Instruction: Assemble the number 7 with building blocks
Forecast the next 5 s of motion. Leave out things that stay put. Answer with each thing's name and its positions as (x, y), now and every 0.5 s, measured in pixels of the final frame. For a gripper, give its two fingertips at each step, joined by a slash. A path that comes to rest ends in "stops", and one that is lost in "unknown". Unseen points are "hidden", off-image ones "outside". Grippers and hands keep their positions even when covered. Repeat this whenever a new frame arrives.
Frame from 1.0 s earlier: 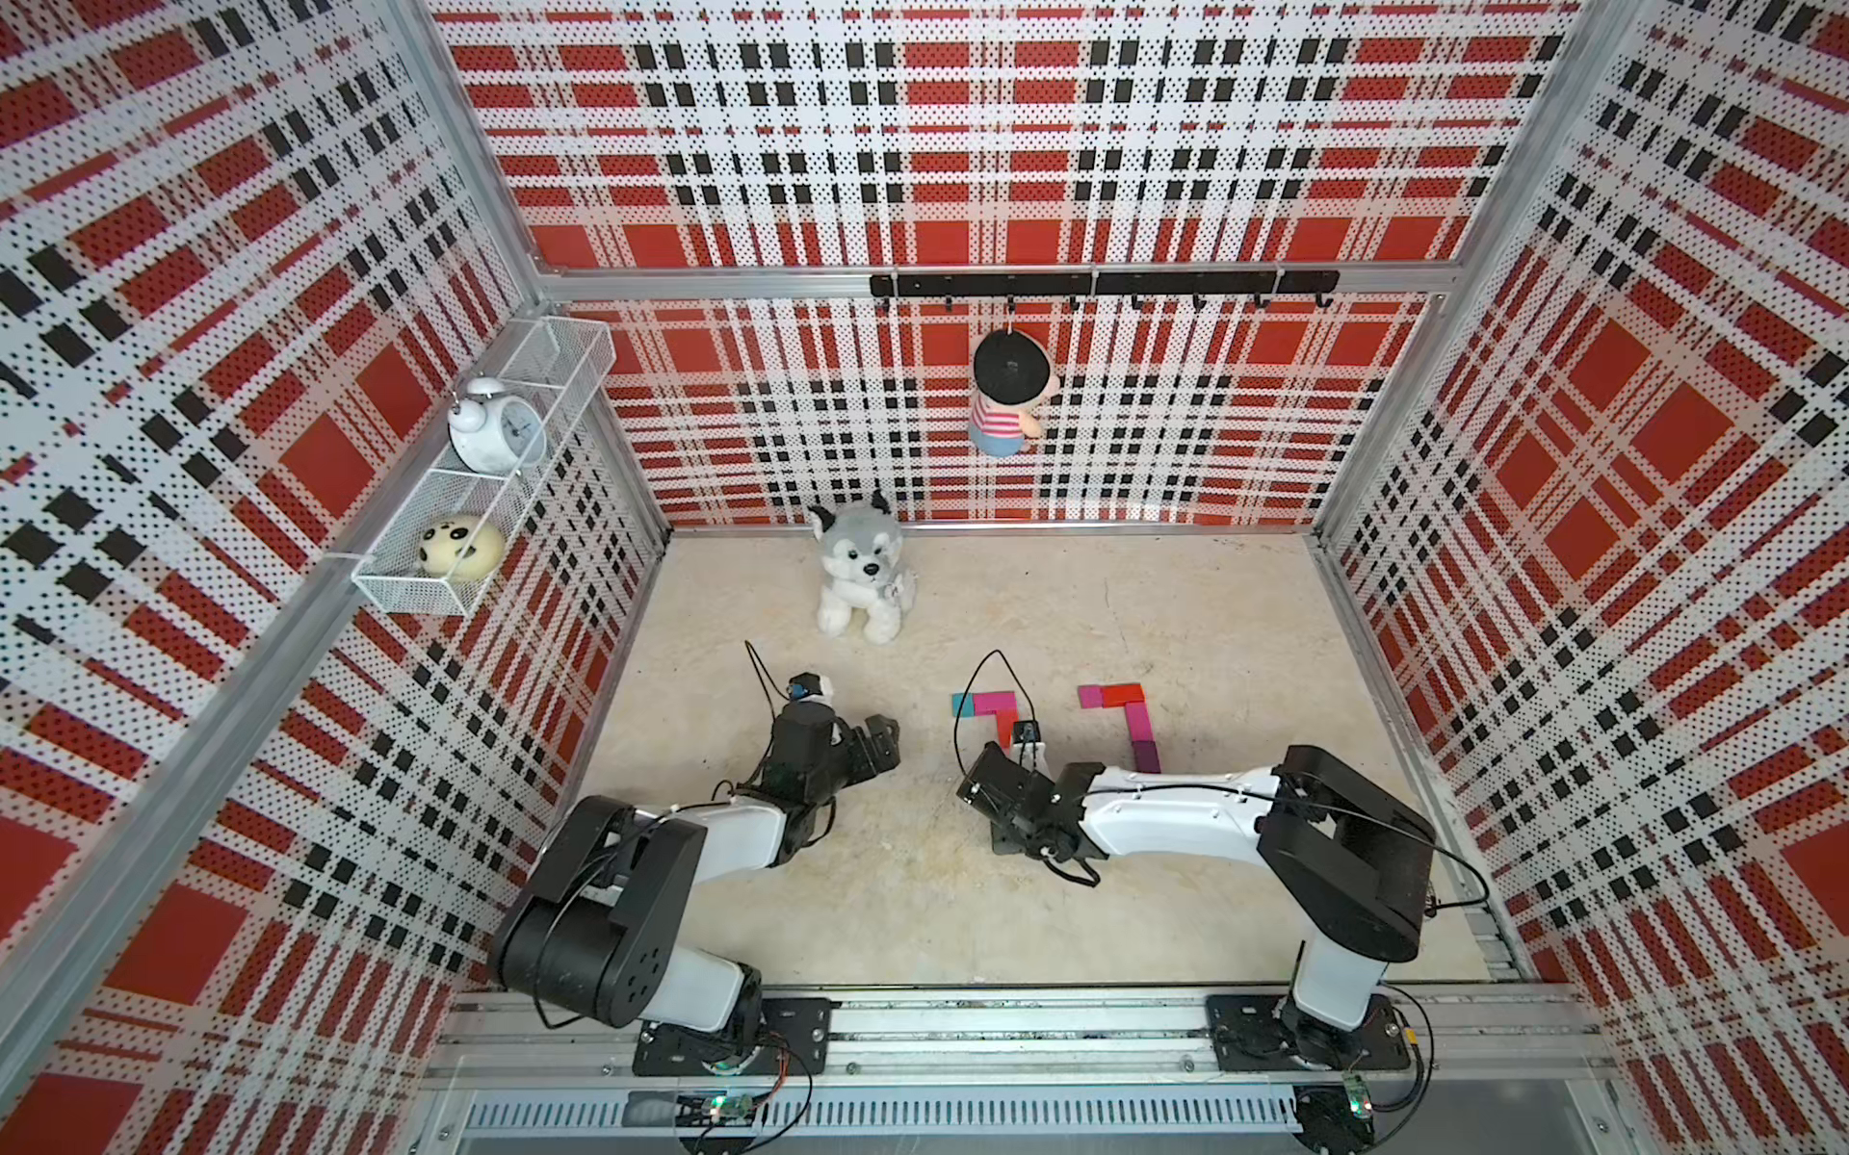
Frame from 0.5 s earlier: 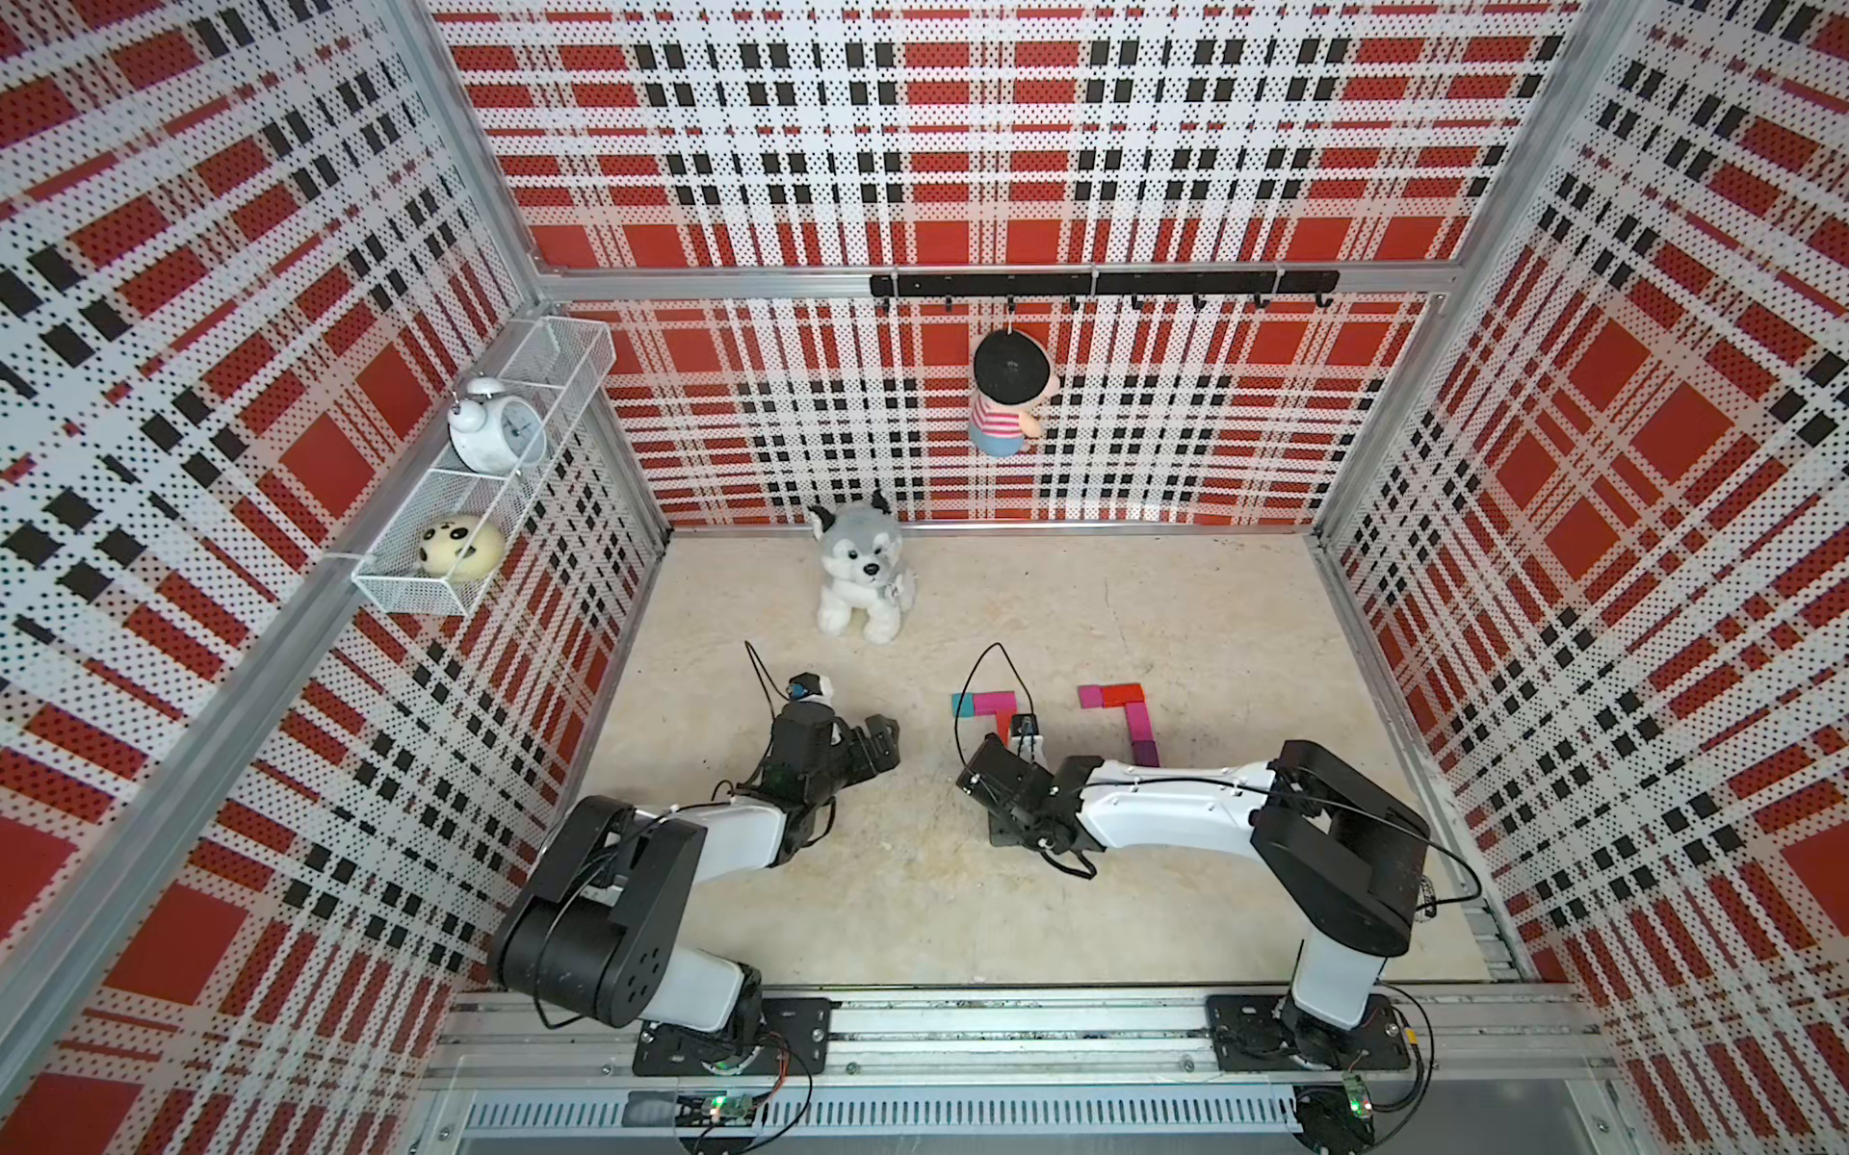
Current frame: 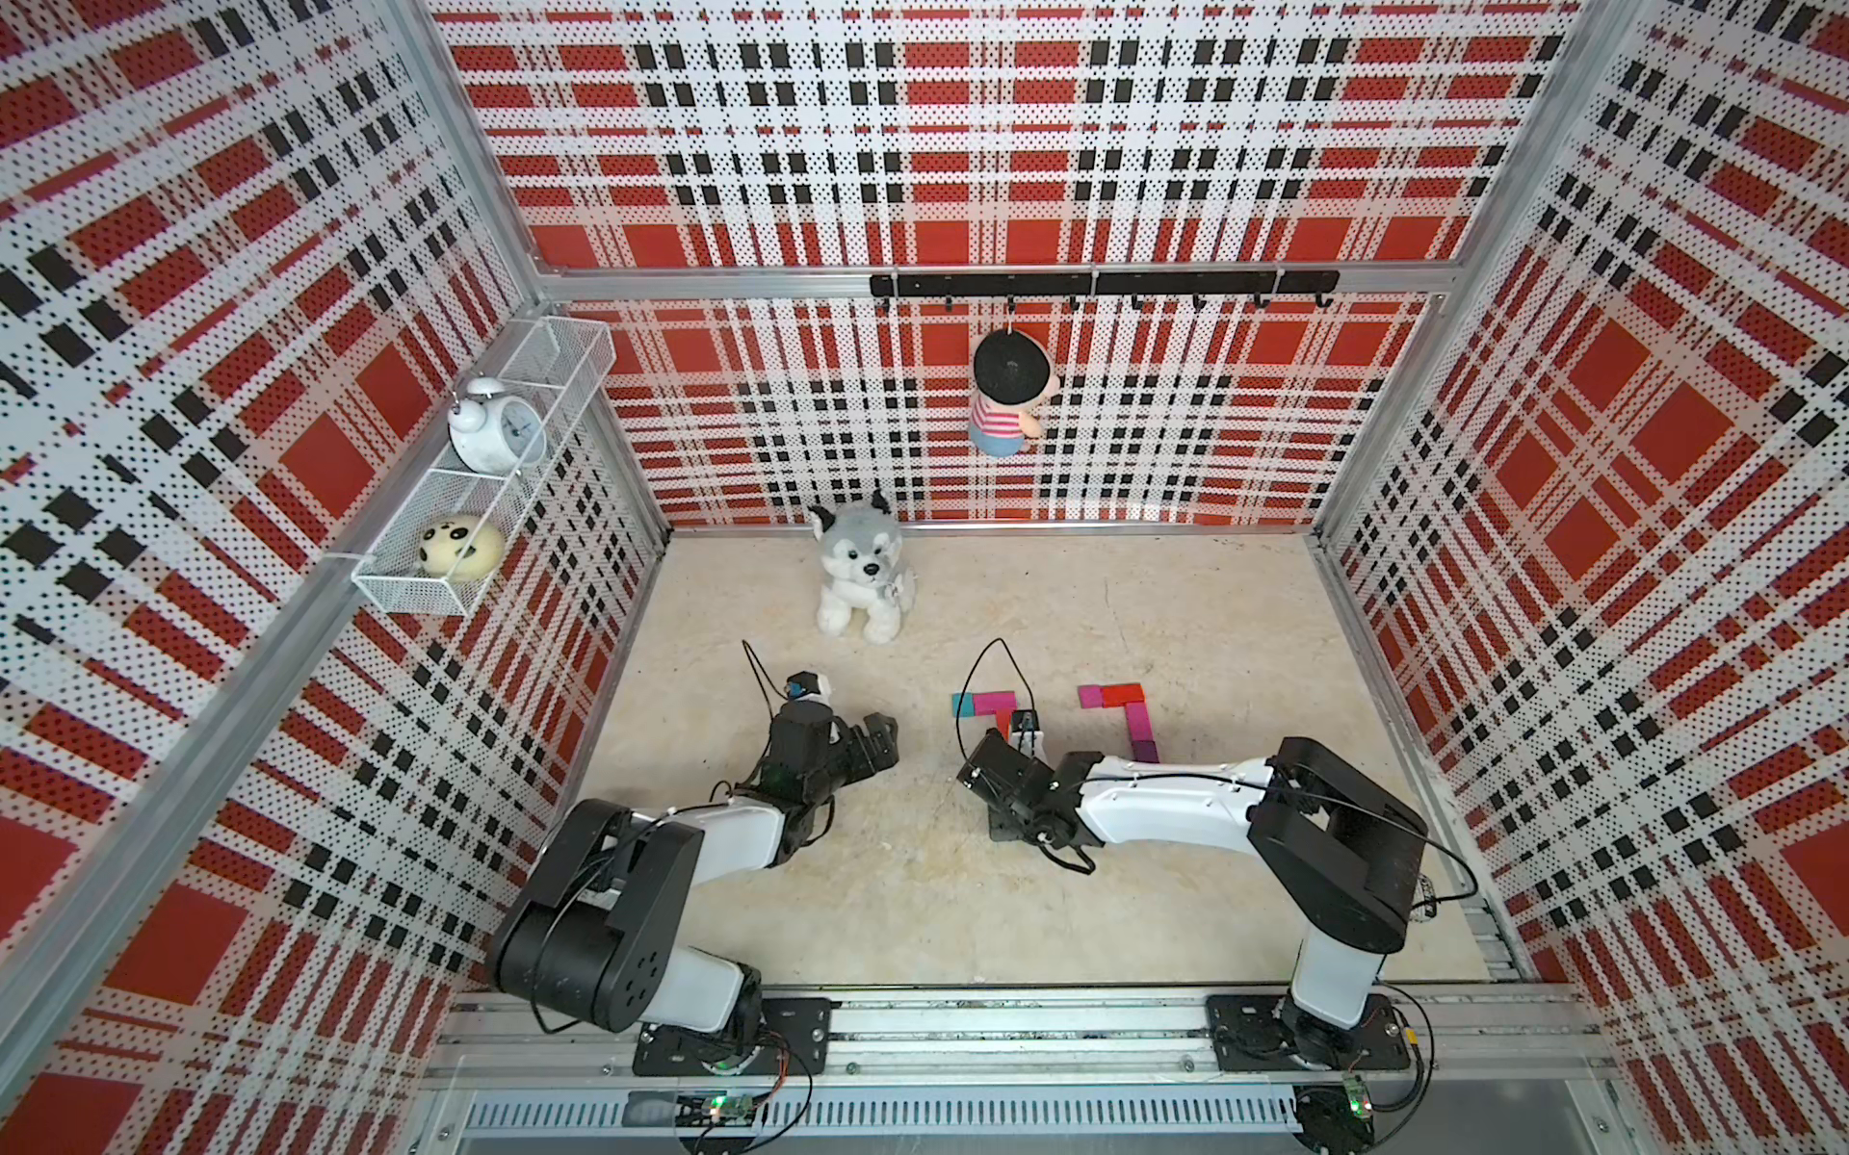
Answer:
robot's left gripper: (837, 745)/(893, 724) (837, 745)/(893, 724) (837, 745)/(893, 724) (837, 745)/(893, 724) (829, 739)/(886, 720) (779, 691)/(845, 673) (699, 693)/(769, 667) stops
robot's right gripper: (1009, 806)/(1031, 805) (1009, 804)/(1031, 803) (1009, 803)/(1031, 802) (1000, 799)/(1040, 798) (986, 765)/(1059, 754) (1172, 666)/(1260, 671) (1222, 682)/(1302, 693) (1229, 669)/(1307, 683) (1219, 664)/(1293, 672) stops

